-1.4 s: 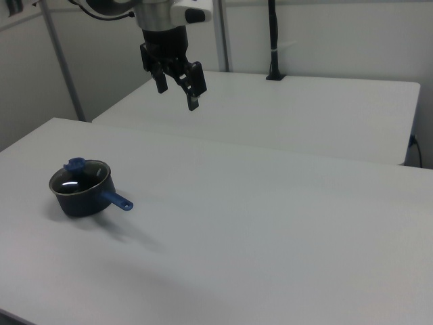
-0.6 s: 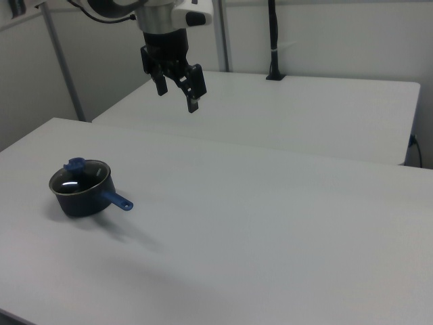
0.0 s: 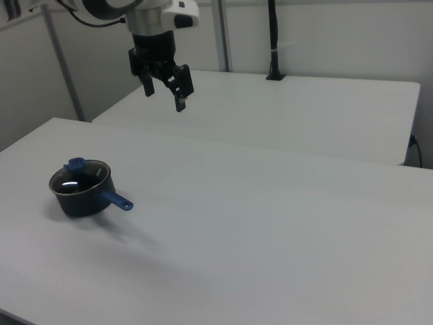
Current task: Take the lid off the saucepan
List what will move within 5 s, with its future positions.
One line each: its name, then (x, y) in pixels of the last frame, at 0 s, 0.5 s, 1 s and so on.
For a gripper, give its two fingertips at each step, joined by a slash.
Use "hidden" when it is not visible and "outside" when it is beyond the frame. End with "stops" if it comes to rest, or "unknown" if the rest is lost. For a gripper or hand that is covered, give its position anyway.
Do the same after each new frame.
gripper: (181, 109)/(152, 95) (161, 111)/(134, 98) (147, 131)/(123, 119) (146, 136)/(122, 124) (148, 135)/(125, 123) (113, 138)/(88, 128) (74, 145)/(51, 137) (90, 159)/(69, 154) (93, 164)/(72, 160) (90, 165)/(68, 162) (86, 165)/(66, 163)

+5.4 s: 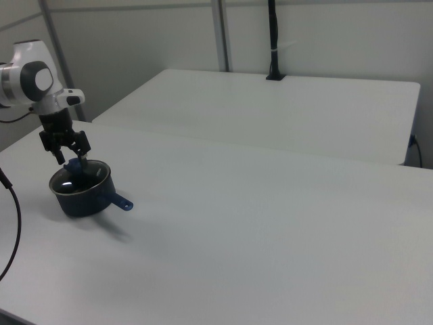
glass lid with blue knob: (80, 176) (80, 176) (79, 176) (85, 173) (95, 168) (104, 162) (145, 168) (184, 187) (195, 203) (197, 208) (196, 209)
gripper: (84, 166)/(63, 164) (82, 167)/(62, 165) (83, 168)/(65, 167) (82, 169)/(68, 167) (85, 163)/(70, 162) (100, 153)/(85, 152) (152, 158)/(136, 155) (192, 181)/(176, 177) (203, 196)/(187, 193) (204, 199)/(188, 196) (203, 201)/(187, 197)

